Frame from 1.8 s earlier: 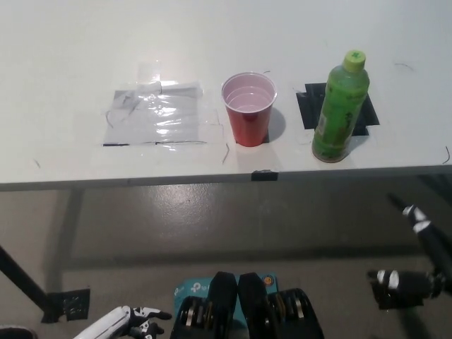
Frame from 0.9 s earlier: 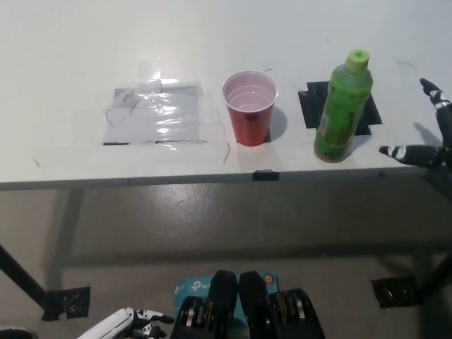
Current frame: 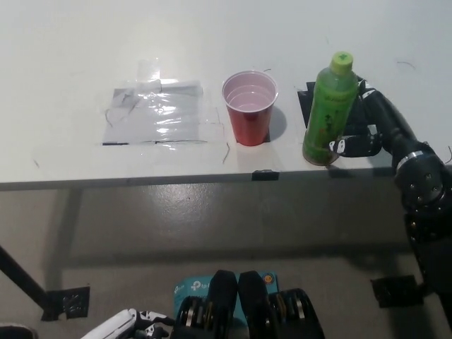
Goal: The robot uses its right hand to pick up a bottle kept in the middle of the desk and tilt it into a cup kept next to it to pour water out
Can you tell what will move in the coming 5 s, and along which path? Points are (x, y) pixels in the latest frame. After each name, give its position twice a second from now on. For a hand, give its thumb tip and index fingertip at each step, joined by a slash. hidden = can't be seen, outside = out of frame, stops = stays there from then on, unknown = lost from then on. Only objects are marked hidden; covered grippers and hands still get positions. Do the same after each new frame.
green tea bottle: (331, 111) (319, 107) (317, 97) (329, 90) (331, 81) (315, 76) (319, 68) (319, 51) (319, 42) (315, 37) (305, 37)
left robot hand: (169, 335)/(177, 323) (172, 336)/(179, 327) (177, 334)/(182, 325) stops
right robot hand: (324, 146)/(339, 73) (299, 136)/(316, 85) (297, 114)/(319, 81) (308, 102)/(327, 75) (322, 98)/(329, 66) (315, 97)/(313, 64) (329, 83)/(318, 53) (333, 62)/(317, 35) (330, 52)/(309, 29) (321, 46)/(297, 27) (309, 45)/(284, 26)

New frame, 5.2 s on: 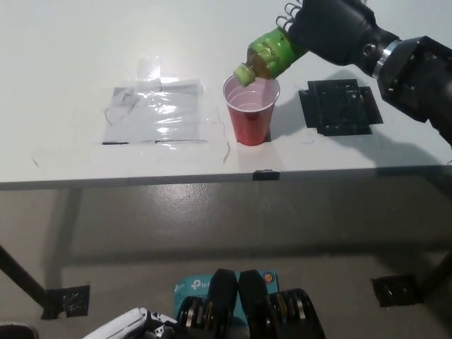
green tea bottle: (300, 38) (311, 49) (307, 72) (319, 100) (332, 75) (334, 75) (301, 84) (289, 88) stops
left robot hand: (177, 335)/(182, 325) (177, 337)/(182, 328) (177, 338)/(182, 328) (178, 338)/(183, 330) (179, 338)/(184, 333) stops
right robot hand: (304, 47)/(279, 28) (326, 59)/(304, 32) (311, 92)/(308, 58) (306, 117)/(318, 82) (308, 90)/(337, 68) (319, 92)/(348, 32) (326, 89)/(340, 34) (331, 91)/(340, 33) (331, 141)/(355, 63) (345, 268)/(367, 176) (341, 314)/(354, 242)

